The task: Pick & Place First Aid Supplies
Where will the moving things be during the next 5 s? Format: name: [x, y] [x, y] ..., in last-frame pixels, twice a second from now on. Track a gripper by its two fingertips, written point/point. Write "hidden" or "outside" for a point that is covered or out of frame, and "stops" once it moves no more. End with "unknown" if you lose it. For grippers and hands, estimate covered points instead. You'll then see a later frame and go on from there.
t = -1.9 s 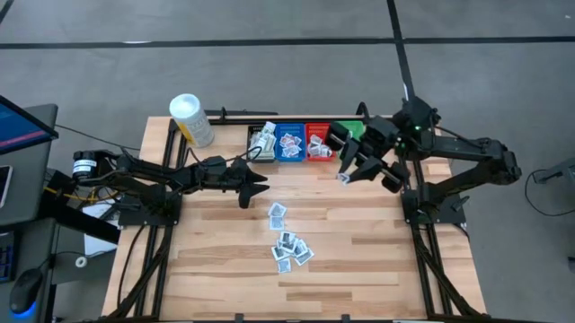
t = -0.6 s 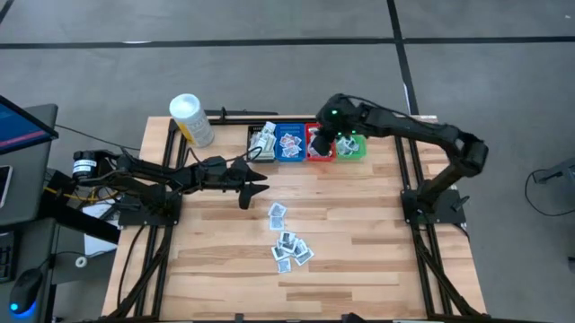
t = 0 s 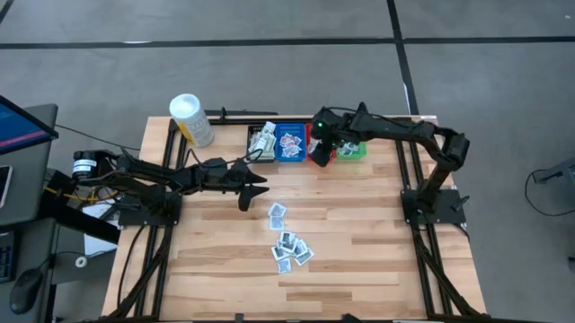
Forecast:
small white and blue packet: [278, 210] [278, 210] [278, 210] [278, 210] [278, 210] [277, 210] [275, 205] [279, 185] [268, 175] [236, 165] [211, 167]
robot's left gripper: [267, 181]/[269, 190] [266, 184]/[268, 192] [266, 186]/[266, 196] [274, 194]/[273, 204] [276, 199]/[275, 208] [275, 204]/[275, 207] [278, 194]/[278, 194] [276, 172]/[276, 172] [264, 167]/[264, 167] [237, 156]/[236, 156] [213, 156]/[212, 156]
robot's right gripper: [317, 148]/[321, 142] [314, 159]/[319, 148] [306, 181]/[309, 169] [303, 186]/[306, 174] [302, 185]/[305, 173] [302, 185]/[305, 173] [302, 185]/[305, 173] [301, 185]/[304, 173] [297, 186]/[300, 174] [290, 183]/[293, 171] [284, 180]/[288, 168]

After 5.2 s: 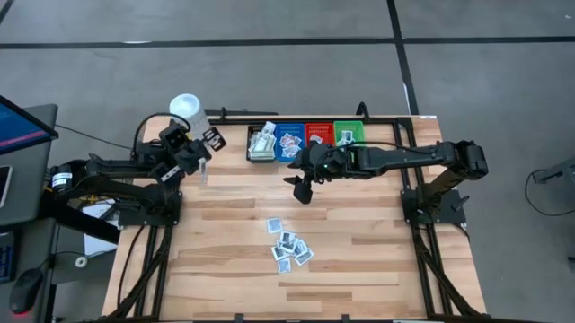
small white and blue packet: [203, 171] [189, 175] [174, 179] [175, 180] [174, 183] [173, 186] [174, 186] [176, 185] [177, 184] [226, 158] [248, 154]
robot's left gripper: [206, 157]/[206, 157] [185, 162]/[185, 163] [181, 164]/[181, 164] [181, 164]/[181, 164] [181, 167]/[180, 168] [180, 171]/[180, 171] [180, 171]/[180, 171] [180, 172]/[180, 172] [183, 169]/[183, 170] [227, 144]/[227, 144] [245, 142]/[245, 142]
robot's right gripper: [283, 180]/[287, 168] [283, 179]/[287, 168] [283, 179]/[287, 168] [283, 180]/[287, 168] [283, 180]/[287, 168] [280, 180]/[284, 168] [274, 179]/[278, 168] [274, 180]/[278, 168] [273, 180]/[278, 169] [269, 173]/[273, 160] [275, 174]/[280, 163]

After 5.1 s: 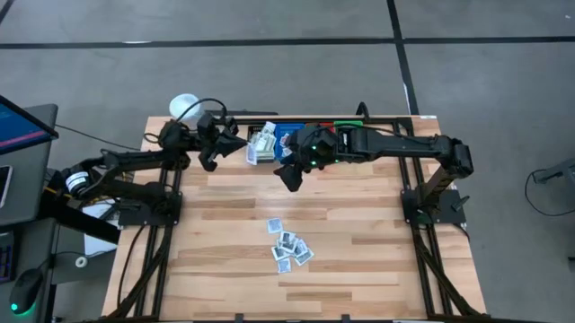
small white and blue packet: [252, 154] [253, 159] [253, 161] [254, 161] [254, 161] hidden hidden [316, 151] hidden [316, 151] [316, 151]
robot's left gripper: [247, 144]/[247, 144] [250, 150]/[250, 150] [249, 152]/[249, 153] [250, 153]/[250, 153] [250, 156]/[250, 156] [251, 161]/[248, 165] [251, 164]/[246, 169] [253, 177]/[247, 182] [254, 179]/[248, 184] [261, 192]/[258, 199] [257, 204]/[258, 211]
robot's right gripper: [274, 174]/[280, 165] [262, 163]/[268, 158] [255, 167]/[262, 163] [250, 166]/[257, 162] [254, 163]/[254, 163] [265, 164]/[265, 164] [313, 140]/[313, 140] [317, 138]/[319, 137] [312, 150]/[317, 145] [301, 193]/[303, 189] [313, 219]/[314, 215]

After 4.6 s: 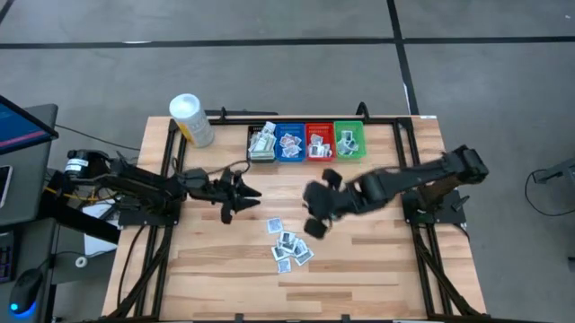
small white and blue packet: [275, 225] [275, 225] [275, 225] [275, 224] [275, 223] [276, 221] [279, 218] [280, 219] [272, 233] [261, 238] [257, 242]
robot's left gripper: [262, 196]/[260, 203] [258, 206]/[259, 213] [272, 218]/[274, 227] [266, 216]/[269, 225] [267, 219]/[269, 227] [268, 223]/[268, 223] [273, 216]/[273, 216] [273, 216]/[273, 216] [266, 228]/[266, 228] [256, 234]/[256, 234] [251, 241]/[251, 241]
robot's right gripper: [302, 203]/[304, 199] [315, 222]/[316, 218] [327, 243]/[328, 239] [327, 242]/[328, 238] [327, 241]/[329, 237] [327, 241]/[329, 237] [328, 240]/[330, 236] [329, 240]/[331, 235] [327, 234]/[327, 230] [315, 231]/[316, 226] [311, 225]/[312, 220]

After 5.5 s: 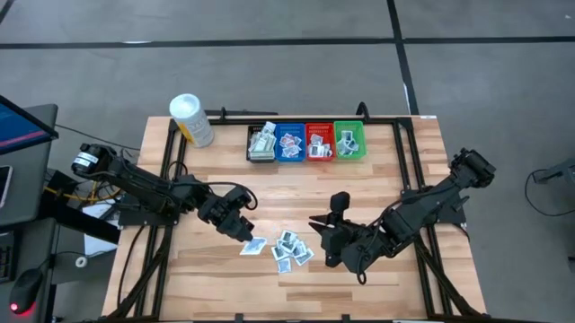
robot's right gripper: [310, 224]/[311, 219] [297, 234]/[297, 229] [295, 234]/[295, 229] [298, 232]/[298, 227] [295, 232]/[296, 227] [295, 234]/[296, 229] [290, 239]/[290, 228] [286, 241]/[285, 227] [281, 247]/[279, 234] [279, 249]/[276, 236] [276, 243]/[273, 231]

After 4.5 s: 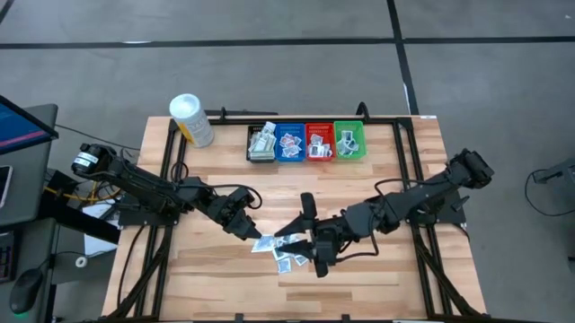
small white and blue packet: [263, 244] [263, 243] [264, 241] [263, 242] [262, 242] [261, 242] [263, 242] [276, 244] [307, 220] [324, 207] [332, 177]
robot's left gripper: [260, 238]/[260, 238] [260, 238]/[260, 238] [261, 236]/[261, 236] [259, 237]/[259, 237] [259, 238]/[258, 238] [258, 238]/[258, 238] [261, 235]/[260, 234] [253, 225]/[243, 228] [242, 193]/[237, 204] [244, 181]/[242, 191] [246, 157]/[247, 167]
robot's right gripper: [279, 249]/[276, 236] [276, 243]/[273, 231] [274, 242]/[271, 231] [266, 240]/[264, 230] [267, 242]/[264, 233] [267, 242]/[267, 242] [267, 244]/[267, 244] [278, 239]/[278, 239] [307, 215]/[307, 215] [326, 208]/[326, 208] [339, 180]/[339, 180]

